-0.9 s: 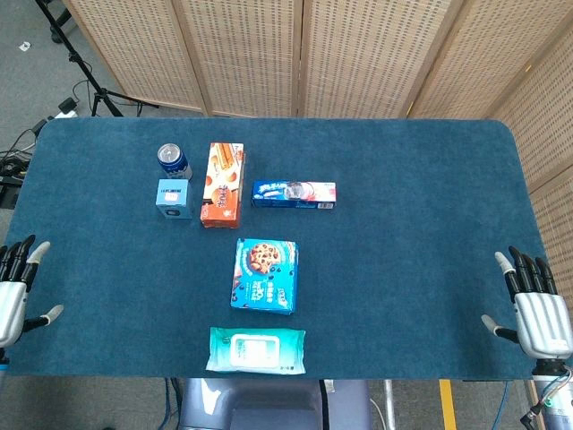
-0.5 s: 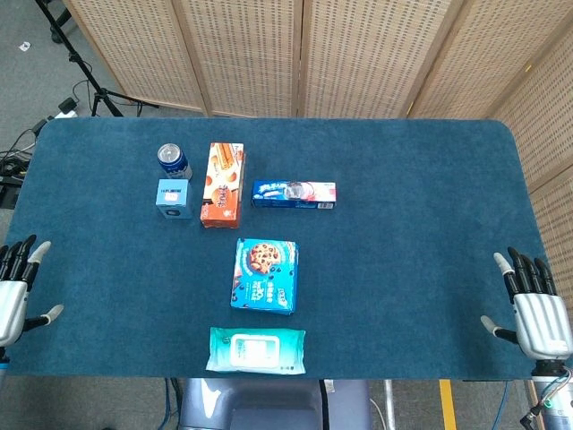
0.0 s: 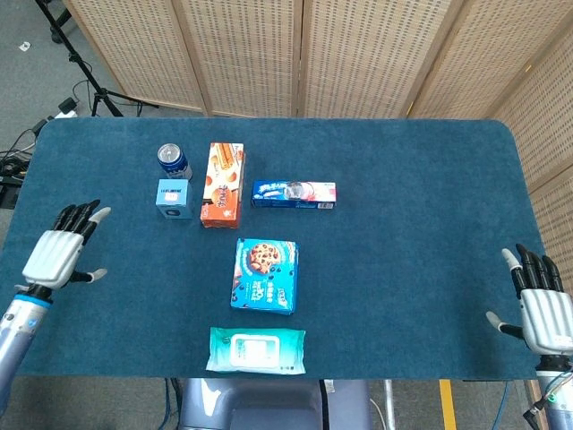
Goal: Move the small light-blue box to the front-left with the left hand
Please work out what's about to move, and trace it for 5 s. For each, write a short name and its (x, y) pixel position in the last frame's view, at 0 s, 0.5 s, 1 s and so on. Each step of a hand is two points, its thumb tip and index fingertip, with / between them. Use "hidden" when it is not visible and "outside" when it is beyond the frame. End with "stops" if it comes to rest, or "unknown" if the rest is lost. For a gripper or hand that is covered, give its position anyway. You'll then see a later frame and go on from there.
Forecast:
small light-blue box: (174, 198) (174, 198) (174, 198) (174, 203) (172, 208) (153, 243) (140, 272) (138, 277) (137, 278) (143, 270) (154, 268)
left robot hand: (106, 271)/(109, 209) (159, 245)/(172, 190) (173, 229)/(185, 176) (179, 225)/(188, 181) (178, 225)/(187, 184) (157, 261)/(173, 220) (142, 291)/(166, 243) (134, 298)/(155, 242) (138, 299)/(151, 256) (151, 289)/(156, 253) (161, 284)/(158, 248)
right robot hand: (488, 314)/(503, 250) (491, 310)/(508, 247) (492, 308)/(510, 246) (495, 308)/(514, 245) (497, 308)/(516, 245) (496, 309)/(517, 246) stops

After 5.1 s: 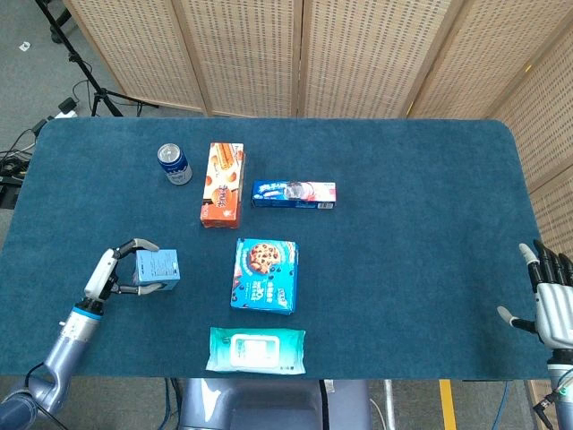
small light-blue box: (157, 270) (155, 278) (136, 284) (136, 284) (136, 284) (138, 285) (140, 281) (152, 265) (169, 274) (170, 276) (163, 282)
left robot hand: (162, 285)/(158, 249) (160, 294)/(158, 259) (141, 299)/(126, 237) (152, 308)/(151, 247) (150, 300)/(149, 242) (158, 298)/(159, 252) (159, 292)/(159, 252) (168, 279)/(164, 243) (176, 287)/(171, 252) (177, 287)/(172, 252) (162, 290)/(147, 240)

